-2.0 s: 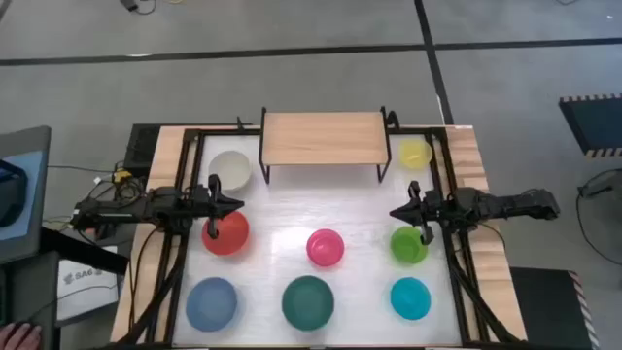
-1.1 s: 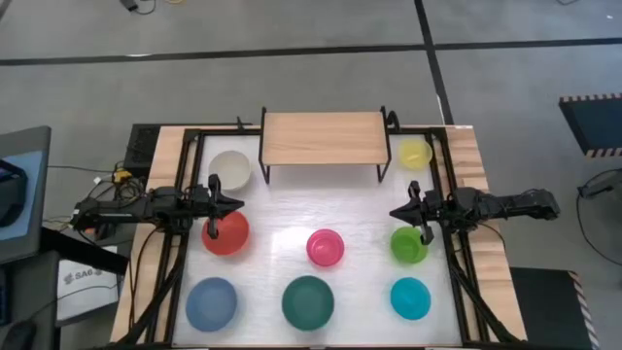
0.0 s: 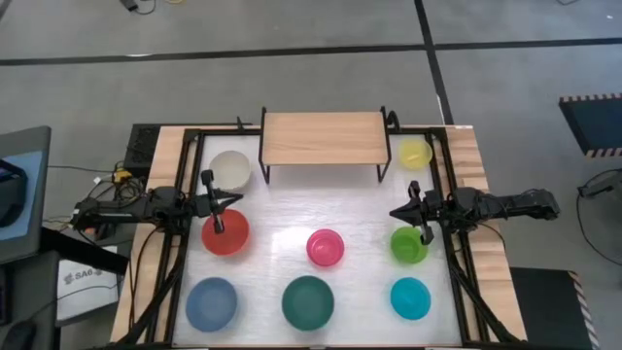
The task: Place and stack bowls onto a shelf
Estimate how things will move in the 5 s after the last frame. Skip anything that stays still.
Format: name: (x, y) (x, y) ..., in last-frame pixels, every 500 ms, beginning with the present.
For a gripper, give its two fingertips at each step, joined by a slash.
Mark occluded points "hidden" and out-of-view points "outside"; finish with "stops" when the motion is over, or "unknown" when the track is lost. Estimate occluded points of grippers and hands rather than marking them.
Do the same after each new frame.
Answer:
yellow translucent bowl: (415, 153) (415, 153) (415, 153) (415, 153) (415, 153) (415, 153) (415, 153) (415, 153) (415, 155) (413, 150) (416, 109)
robot's left gripper: (243, 195)/(243, 195) (235, 175)/(235, 175) (221, 162)/(221, 162) (218, 156)/(218, 156) (229, 156)/(230, 157) (236, 148)/(242, 151) (242, 142)/(248, 145) (248, 147)/(254, 150) (250, 149)/(256, 152) (254, 155)/(260, 157) (255, 155)/(260, 158)
robot's right gripper: (389, 215)/(389, 213) (389, 214)/(389, 213) (395, 202)/(394, 201) (394, 177)/(394, 176) (396, 159)/(396, 159) (401, 154)/(402, 154) (407, 158)/(415, 159) (421, 160)/(428, 164) (423, 167)/(427, 169) (426, 157)/(426, 157) (425, 115)/(425, 115)

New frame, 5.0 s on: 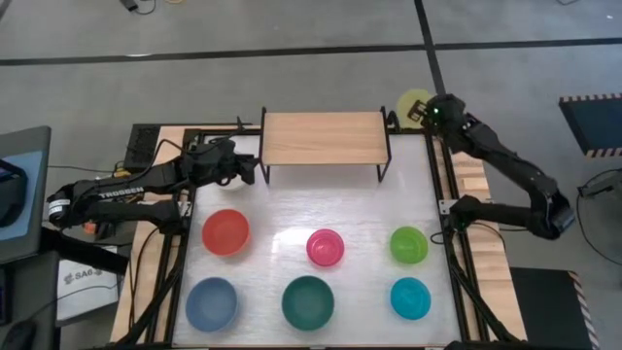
yellow translucent bowl: (416, 109) (377, 109) (362, 128) (359, 134) stops
robot's left gripper: (255, 155)/(260, 158) (257, 149)/(262, 152) (261, 155)/(265, 158) (261, 162)/(265, 166) (264, 171)/(268, 176) (271, 183)/(272, 191) (272, 201)/(274, 208) (268, 223)/(269, 230) (265, 219)/(267, 226) (265, 215)/(267, 222) (267, 206)/(270, 212)
robot's right gripper: (425, 115)/(425, 115) (386, 112)/(386, 112) (371, 125)/(372, 125) (370, 124)/(378, 122) (366, 146)/(374, 143) (355, 227)/(363, 221) (398, 295)/(403, 288) (398, 315)/(402, 309) (423, 287)/(427, 281) (422, 284)/(425, 280) (423, 269)/(428, 262)

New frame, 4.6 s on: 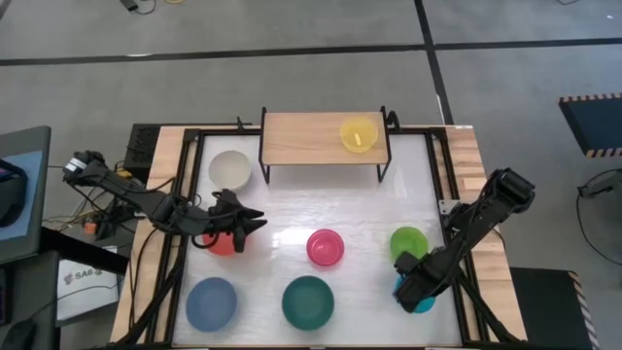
cyan translucent bowl: (415, 293) (407, 288) (398, 284) (388, 275) (370, 248) (351, 221) (342, 204) (342, 153) (347, 120) (353, 116) (353, 121)
robot's left gripper: (265, 213)/(267, 220) (268, 206)/(270, 212) (268, 206)/(271, 212) (298, 213)/(300, 220) (330, 198)/(334, 210) (334, 192)/(334, 192) (336, 191)/(336, 191) (331, 130)/(331, 130) (338, 109)/(338, 109) (343, 100)/(343, 100) (343, 107)/(343, 107)
robot's right gripper: (421, 283)/(423, 281) (420, 274)/(428, 265) (422, 276)/(423, 274) (401, 254)/(401, 254) (368, 213)/(368, 213) (363, 203)/(363, 203) (360, 202)/(363, 200) (373, 185)/(381, 180) (372, 183)/(381, 178) (372, 182)/(381, 178) (365, 185)/(373, 181)

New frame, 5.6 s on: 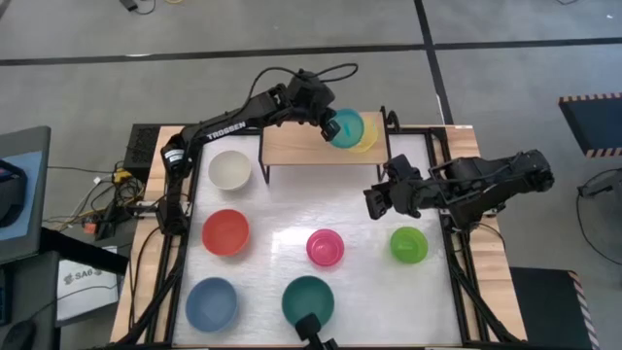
cyan translucent bowl: (344, 128) (344, 128) (347, 117) (351, 121) (354, 125) (359, 123) (363, 114) (362, 119) (360, 124) (358, 129) (358, 129)
robot's left gripper: (336, 114)/(336, 114) (335, 111)/(335, 111) (336, 100)/(336, 100) (348, 115)/(348, 115) (347, 111)/(347, 111) (344, 107)/(344, 107) (352, 98)/(352, 98) (353, 106)/(353, 106) (344, 111)/(349, 115) (335, 103)/(342, 111) (319, 153)/(323, 159)
robot's right gripper: (364, 191)/(371, 187) (365, 187)/(373, 183) (365, 190)/(373, 186) (364, 190)/(372, 186) (364, 194)/(372, 190) (362, 183)/(369, 180) (364, 187)/(371, 183) (365, 185)/(373, 181) (367, 189)/(375, 185) (386, 209)/(394, 205) (401, 238)/(410, 233)

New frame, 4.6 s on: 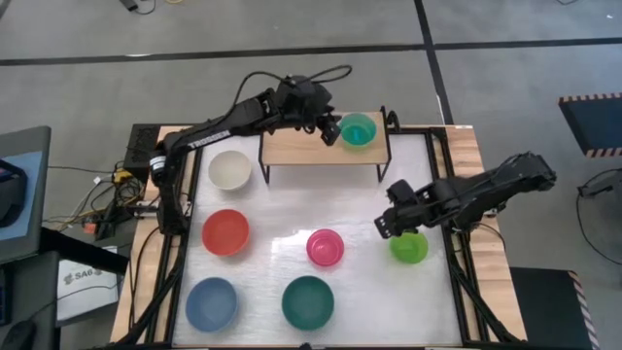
lime green translucent bowl: (409, 245) (409, 245) (409, 245) (395, 247) (375, 247) (357, 211) (354, 160) (361, 128) stops
robot's left gripper: (334, 109)/(340, 116) (312, 159)/(316, 165) (302, 183)/(306, 189) (302, 186)/(306, 191) (292, 190)/(296, 194) (294, 182)/(297, 187) (294, 175)/(298, 181) (284, 172)/(287, 178) (287, 172)/(289, 178) (295, 186)/(297, 191) (320, 213)/(321, 218)
robot's right gripper: (388, 218)/(396, 213) (408, 241)/(416, 236) (419, 233)/(427, 228) (415, 235)/(418, 233) (389, 237)/(389, 237) (369, 208)/(369, 208) (365, 154)/(365, 154) (381, 119)/(384, 119) (368, 131)/(371, 131) (367, 119)/(371, 119) (372, 124)/(375, 123)

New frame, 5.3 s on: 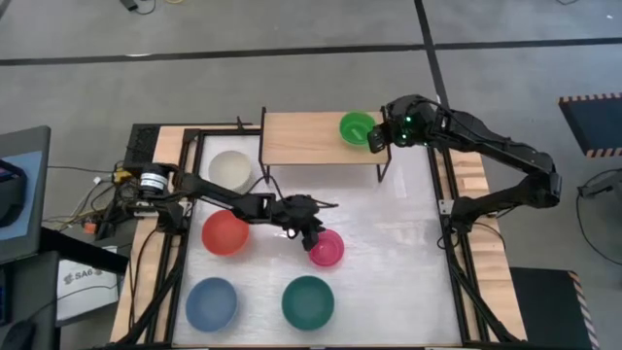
pink translucent bowl: (325, 248) (319, 239) (331, 223) (348, 109) (355, 109) (356, 119) (360, 125) (363, 129) stops
robot's left gripper: (324, 224)/(325, 229) (312, 224)/(315, 229) (332, 203)/(332, 203) (338, 91)/(338, 91) (344, 96)/(344, 96) (343, 98)/(349, 102) (338, 93)/(347, 99) (339, 102)/(347, 108) (317, 89)/(326, 97) (293, 109)/(301, 118) (256, 123)/(266, 129)
robot's right gripper: (373, 128)/(376, 127) (374, 134)/(377, 133) (388, 141)/(391, 140) (404, 150)/(407, 148) (395, 153)/(398, 152) (394, 159)/(397, 157) (394, 158)/(397, 156) (394, 160)/(397, 158) (382, 157)/(386, 155) (370, 167)/(378, 161) (369, 160)/(377, 153)

